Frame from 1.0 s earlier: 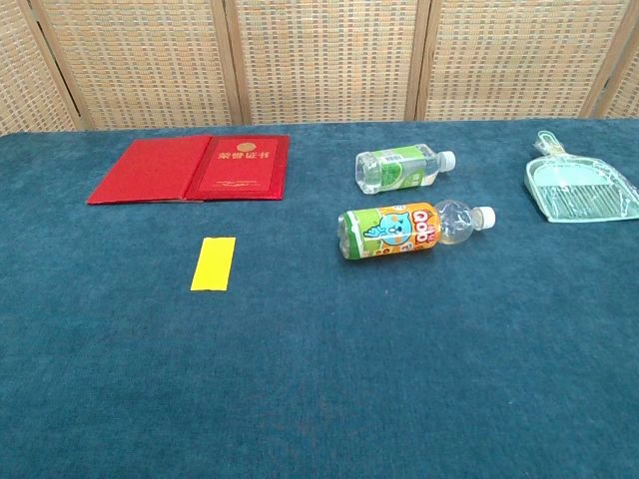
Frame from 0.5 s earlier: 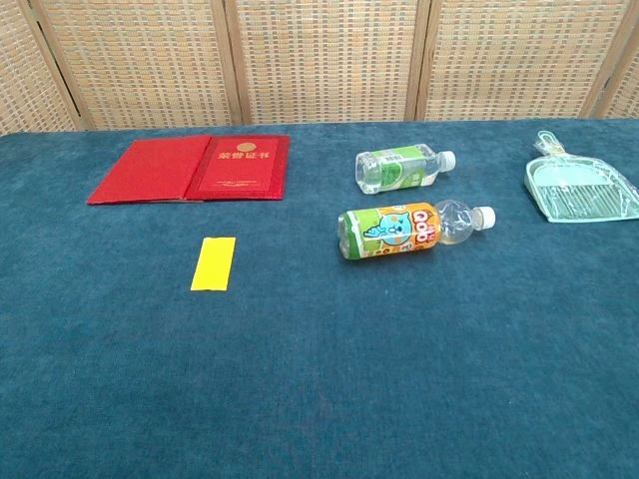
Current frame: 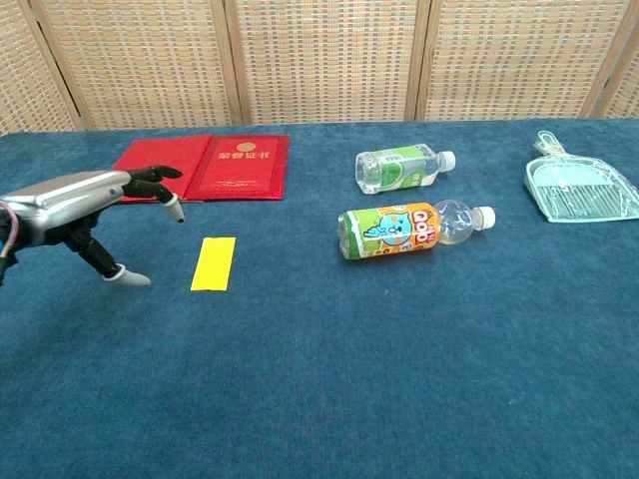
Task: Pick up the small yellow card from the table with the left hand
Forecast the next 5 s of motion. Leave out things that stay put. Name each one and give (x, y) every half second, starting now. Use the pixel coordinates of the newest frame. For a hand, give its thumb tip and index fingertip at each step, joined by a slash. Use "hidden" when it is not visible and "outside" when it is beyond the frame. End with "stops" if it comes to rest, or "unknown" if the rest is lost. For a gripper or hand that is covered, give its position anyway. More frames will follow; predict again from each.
left robot hand: (149, 282)/(182, 220) (190, 292)/(216, 242) (197, 293)/(220, 242) (210, 290)/(231, 239) (219, 262)/(234, 213) (206, 260)/(225, 212) (199, 288)/(216, 248) (206, 285)/(218, 253) (210, 290)/(220, 262) (211, 283)/(213, 267) (212, 275)/(204, 267)

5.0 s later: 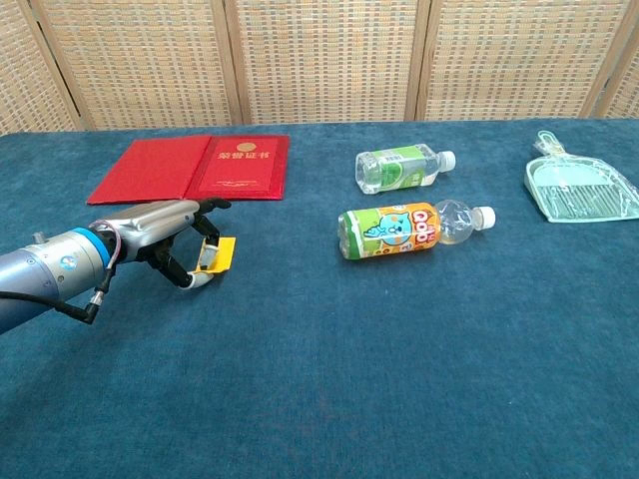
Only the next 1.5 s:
small yellow card: (215, 255) (219, 242) (246, 163) (284, 177)
left robot hand: (212, 275)/(204, 267) (222, 241)/(216, 232) (245, 157)/(237, 149) (272, 161)/(258, 151)

